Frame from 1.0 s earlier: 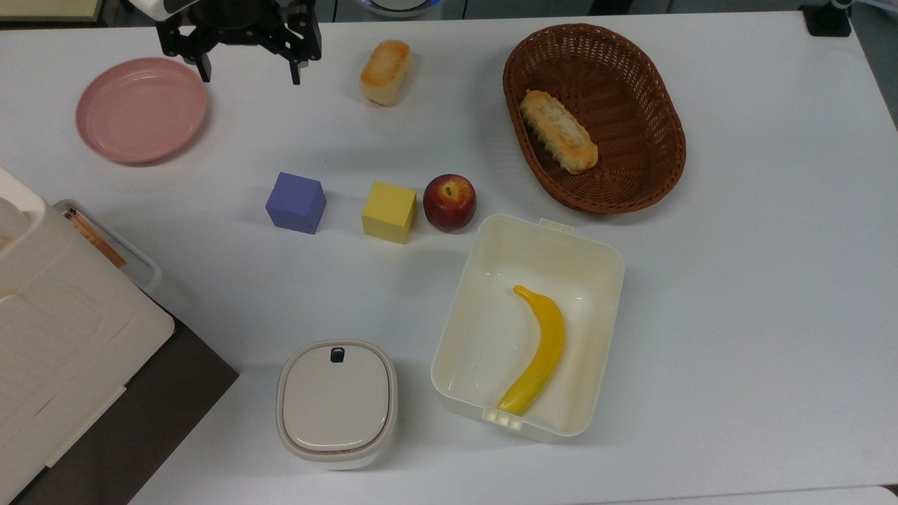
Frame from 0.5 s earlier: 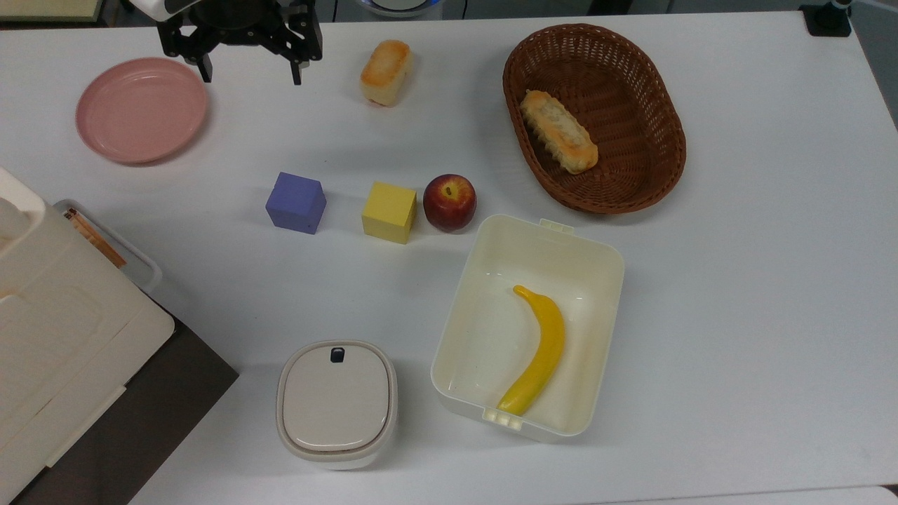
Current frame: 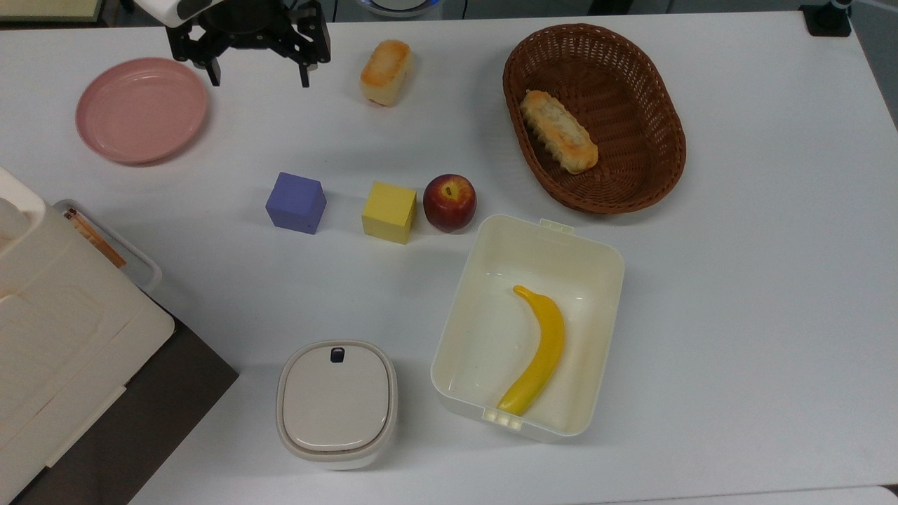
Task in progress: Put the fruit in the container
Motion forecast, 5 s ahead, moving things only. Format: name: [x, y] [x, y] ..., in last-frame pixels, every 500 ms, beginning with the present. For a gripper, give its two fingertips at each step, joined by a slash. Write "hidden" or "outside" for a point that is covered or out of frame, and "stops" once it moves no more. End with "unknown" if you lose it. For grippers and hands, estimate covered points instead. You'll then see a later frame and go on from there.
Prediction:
red apple: [449, 202] [449, 202] [449, 202] [449, 202] [449, 202] [450, 202] [455, 200] [455, 187] [473, 192] [501, 228] [493, 293]
gripper: [222, 79]/[303, 81] [257, 95]/[334, 90] [333, 130]/[401, 115] [386, 164]/[445, 144] [413, 191]/[467, 168] [423, 205]/[475, 181] [435, 201]/[478, 181] [428, 177]/[475, 158] [431, 164]/[490, 156] [488, 222]/[548, 223] [479, 233]/[550, 236]

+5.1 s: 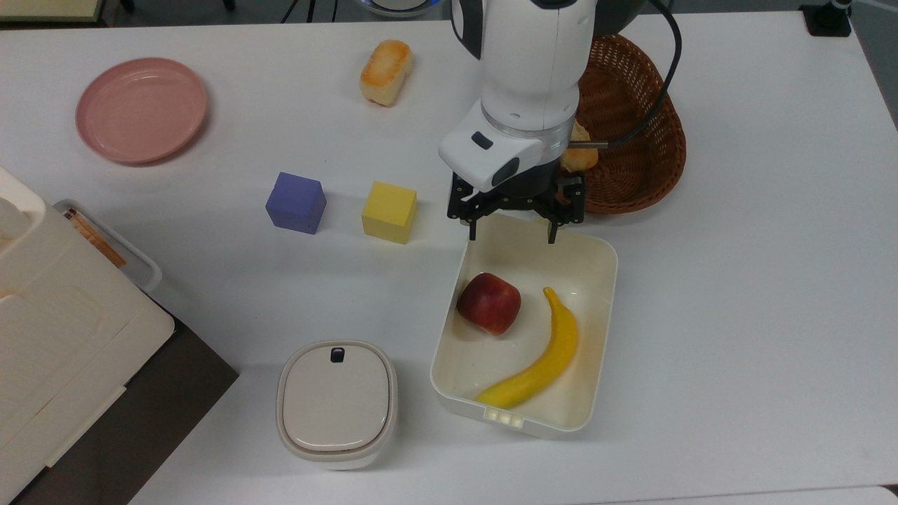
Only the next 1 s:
red apple: [488, 303] [500, 283] [526, 285]
gripper: [477, 233]/[549, 236] [418, 182]/[491, 185] [331, 144]/[407, 142]

